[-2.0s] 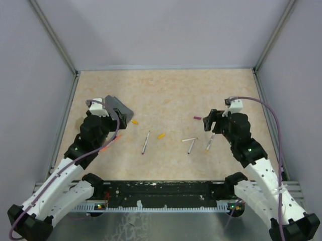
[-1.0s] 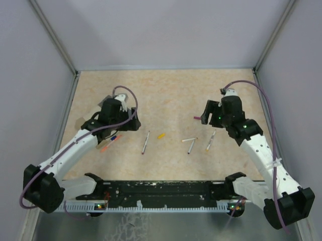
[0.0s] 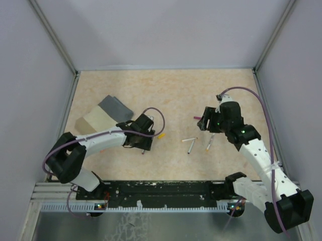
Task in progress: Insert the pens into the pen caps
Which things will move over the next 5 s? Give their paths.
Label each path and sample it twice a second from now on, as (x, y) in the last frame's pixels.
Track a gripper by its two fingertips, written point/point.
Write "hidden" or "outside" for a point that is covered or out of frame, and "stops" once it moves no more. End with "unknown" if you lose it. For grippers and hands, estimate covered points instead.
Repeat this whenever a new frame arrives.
white pen with magenta end: (146, 143) (146, 143) (148, 143) (153, 143) (159, 143) (162, 143) (161, 142) (159, 138) (157, 131) (155, 127) (152, 127)
robot's left gripper: (140, 146)/(150, 148) (145, 146)/(148, 147) (147, 146)/(148, 147) (151, 146)/(152, 146) (158, 146)/(159, 147) (161, 147)/(162, 147) (160, 146)/(164, 147) (162, 148)/(163, 148) (160, 142)/(161, 143) (161, 133)/(162, 134) (159, 131)/(160, 132)
robot's right gripper: (198, 123)/(209, 124) (199, 125)/(207, 126) (198, 125)/(205, 126) (177, 134)/(183, 136) (166, 135)/(171, 139) (161, 140)/(162, 141) (160, 140)/(160, 140) (159, 138)/(159, 138) (170, 128)/(174, 129) (194, 123)/(201, 123) (193, 124)/(200, 121)

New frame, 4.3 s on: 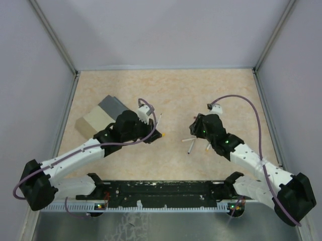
white pen with magenta end: (156, 127) (153, 127) (150, 127) (147, 127) stops
magenta pen cap: (197, 118) (197, 118) (197, 118) (197, 118) (198, 119) (200, 121) (200, 122) stops
robot's left gripper: (160, 135)/(161, 135) (160, 132)/(161, 133) (156, 131)/(157, 132) (150, 133)/(151, 134) stops
robot's right gripper: (190, 126)/(196, 127) (193, 123)/(201, 120) (193, 116)/(201, 116) (191, 108)/(197, 112) (195, 113)/(200, 119) (196, 117)/(200, 122) (196, 116)/(200, 121) (197, 117)/(201, 122) (200, 118)/(204, 123) (200, 121)/(204, 125) (200, 123)/(203, 127)

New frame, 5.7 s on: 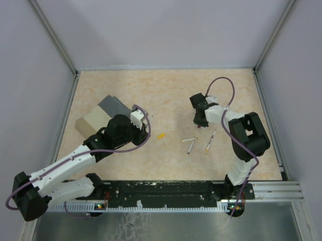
white pen with magenta end: (146, 127) (146, 127) (146, 127) (146, 127) (148, 127) (153, 130) (158, 133) (159, 133) stops
magenta pen cap: (200, 126) (198, 126) (196, 126) (193, 126) (189, 129) (180, 130) (173, 130) (167, 131) (161, 132) (159, 133) (158, 134)
robot's left gripper: (148, 134)/(149, 135) (149, 134)/(150, 135) (148, 134)/(149, 135) (148, 134)/(149, 134) (150, 132)/(151, 133) (158, 137)/(159, 138) (163, 140)/(164, 140) (166, 141)/(167, 141) stops
robot's right gripper: (199, 124)/(201, 125) (196, 125)/(199, 125) (196, 125)/(198, 125) (192, 126)/(193, 125) (190, 131)/(192, 131) (184, 130)/(186, 129) (172, 130)/(173, 128) (164, 134)/(165, 132) (160, 133)/(161, 131) (158, 135)/(160, 132) (157, 136)/(158, 134)

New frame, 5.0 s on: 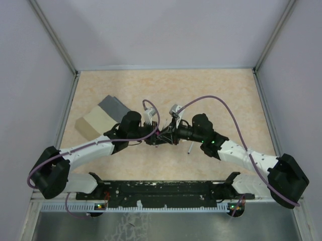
magenta pen cap: (158, 134) (159, 133) (160, 131) (160, 131) (159, 132) (158, 132) (157, 132) (156, 131) (155, 131) (157, 130) (168, 127)
robot's right gripper: (157, 136)/(158, 133) (156, 135)/(157, 134) (159, 131)/(160, 130) (158, 129)/(159, 128) (157, 130)/(158, 129) (157, 131)/(158, 130) (156, 132)/(156, 131) (155, 133)/(156, 131) (153, 133)/(155, 131) (154, 132)/(155, 131) (166, 127)/(167, 126)

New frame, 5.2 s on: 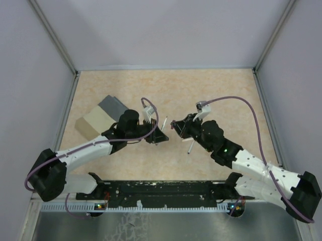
magenta pen cap: (173, 125) (178, 118) (177, 115) (175, 114) (174, 114) (173, 116) (173, 117) (173, 118) (173, 119) (171, 121) (169, 124)
robot's right gripper: (172, 122)/(173, 122) (180, 114)/(181, 115) (179, 113)/(180, 113) (177, 109)/(178, 110) (175, 111)/(175, 111) (174, 112)/(174, 112) (174, 113)/(175, 113) (174, 113)/(175, 113) (174, 115)/(175, 115) (171, 119)/(172, 119) (169, 122)/(170, 122)

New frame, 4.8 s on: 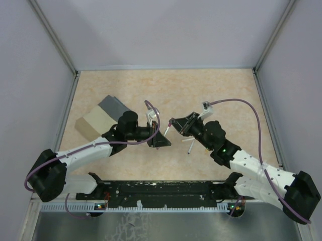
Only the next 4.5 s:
white pen with magenta end: (164, 135) (163, 135) (164, 131) (165, 130) (165, 130) (164, 130) (163, 133) (161, 141) (166, 134) (167, 120)
magenta pen cap: (170, 124) (168, 124) (170, 120) (170, 118) (169, 119) (168, 119) (166, 121) (165, 130) (171, 123) (171, 107)
robot's left gripper: (171, 143)/(171, 144) (170, 143)/(171, 143) (172, 138)/(172, 138) (172, 138)/(172, 138) (172, 138)/(172, 138) (171, 137)/(172, 137) (169, 137)/(170, 138) (166, 146)/(167, 147) (172, 140)/(173, 140) (175, 123)/(176, 124)
robot's right gripper: (171, 120)/(172, 120) (168, 122)/(169, 122) (172, 126)/(178, 128) (177, 112)/(183, 114) (168, 114)/(172, 115) (168, 114)/(168, 114) (164, 118)/(165, 118) (163, 129)/(163, 129) (170, 121)/(171, 121) (170, 111)/(174, 111)

